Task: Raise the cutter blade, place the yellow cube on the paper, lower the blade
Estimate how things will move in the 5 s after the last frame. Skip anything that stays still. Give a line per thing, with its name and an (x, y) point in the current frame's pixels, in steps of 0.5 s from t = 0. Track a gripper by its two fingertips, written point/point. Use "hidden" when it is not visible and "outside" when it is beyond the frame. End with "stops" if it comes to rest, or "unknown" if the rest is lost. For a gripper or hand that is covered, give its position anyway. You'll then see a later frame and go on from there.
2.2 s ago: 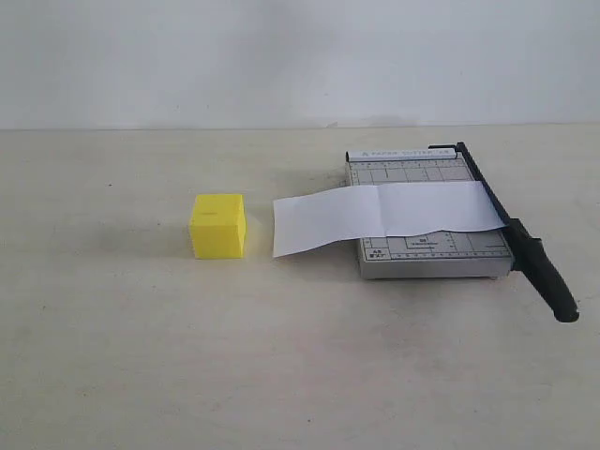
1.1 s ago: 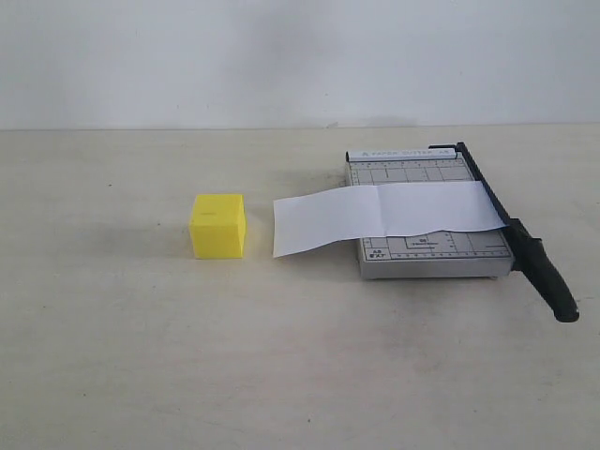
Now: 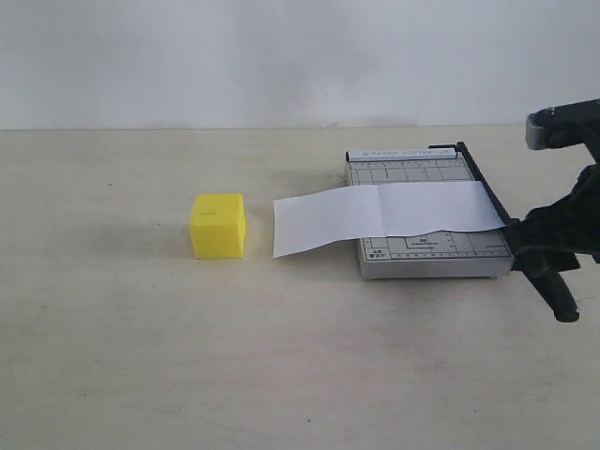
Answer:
black cutter blade with handle: (519, 237) (519, 237) (519, 237) (519, 237) (525, 224) (535, 186) (540, 161) (541, 156) stops
robot's right gripper: (572, 275)/outside (562, 300)/outside (553, 312)/outside (564, 301)/(591, 295) (571, 282)/(597, 277) (592, 215)/outside (598, 170)/outside (568, 115)/outside outside outside outside

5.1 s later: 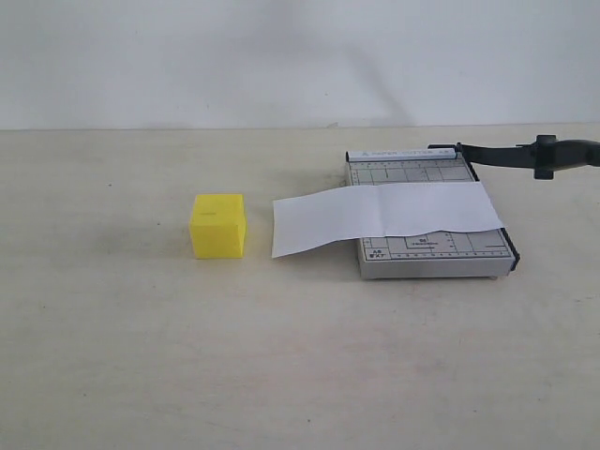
robot's left gripper: outside outside outside outside (115, 83)/(118, 86) (284, 142)/(286, 145) (316, 161)/(318, 163) (315, 166)/(316, 169) (335, 157)/(336, 159) (342, 168)/(343, 171) (334, 156)/(335, 159)

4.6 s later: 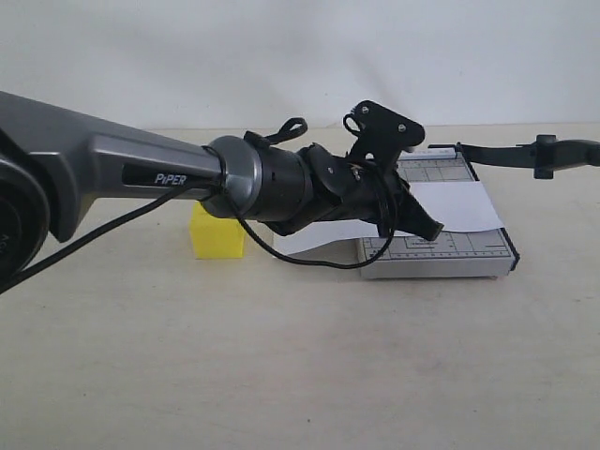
white paper strip: (385, 213) (385, 213) (386, 213) (387, 213) (387, 213) (387, 213) (387, 213) (394, 212) (406, 212) (411, 213) (412, 213)
robot's left gripper: (342, 168)/(343, 171) (331, 158)/(332, 161) (327, 175)/(328, 177) (329, 174)/(331, 176) (355, 169)/(356, 172) (341, 127)/(342, 130) (297, 165)/(299, 168) (322, 175)/(323, 178) (332, 178)/(333, 180) (346, 136)/(347, 139) (168, 104)/(198, 138)

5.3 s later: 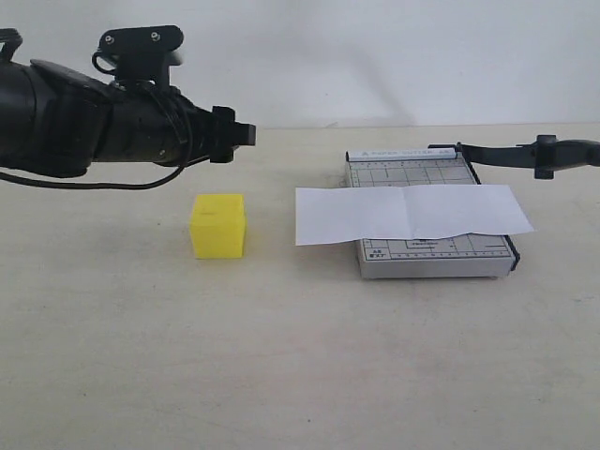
yellow cube: (217, 226) (217, 226) (217, 226) (217, 226) (217, 226) (220, 226) (232, 228) (249, 217) (333, 165) (395, 160) (405, 169)
robot's left gripper: (137, 116)/(183, 145) (142, 124)/(188, 152) (136, 140)/(198, 174) (144, 186)/(202, 218) (155, 167)/(206, 208) (156, 179)/(205, 220) (164, 199)/(201, 225) (186, 189)/(221, 215) (271, 113)/(302, 152) (320, 121)/(351, 156) (332, 125)/(360, 160)

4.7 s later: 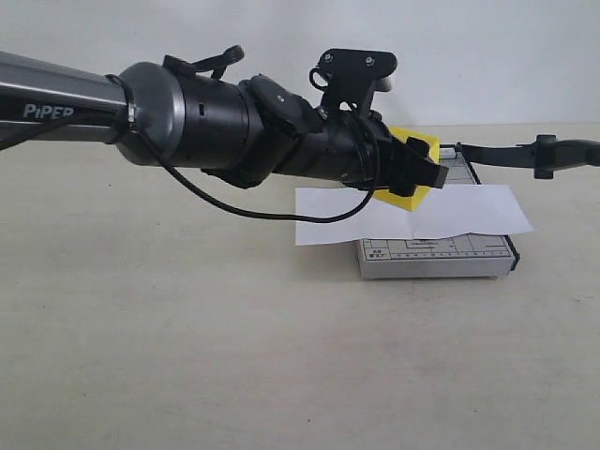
yellow cube: (406, 169) (405, 170) (404, 171) (409, 176) (410, 182) (411, 186) (412, 187) (412, 187) (410, 191) stops
robot's left gripper: (325, 122)/(355, 157) (333, 131)/(360, 166) (325, 127)/(351, 163) (333, 134)/(358, 169) (334, 136)/(358, 172) (338, 141)/(361, 177) (337, 140)/(361, 176) (337, 140)/(361, 176) (334, 135)/(365, 182) (299, 78)/(312, 102) (210, 42)/(212, 46)

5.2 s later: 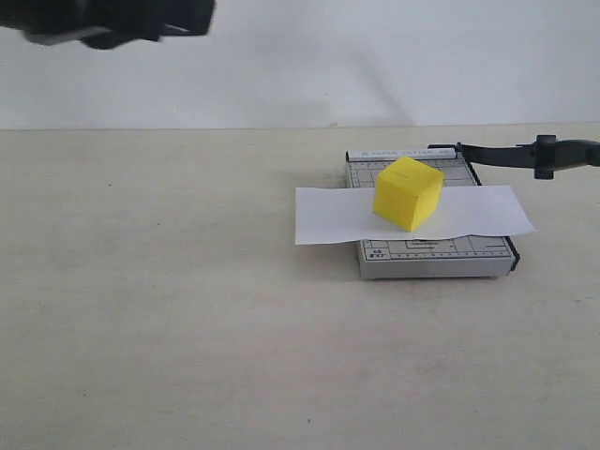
black cutter blade with handle: (541, 156) (541, 156) (541, 156) (541, 156) (541, 156) (541, 156) (541, 157) (541, 162) (537, 181) (534, 200) (532, 209)
robot's left gripper: outside/(134, 0) outside outside outside outside outside outside stops

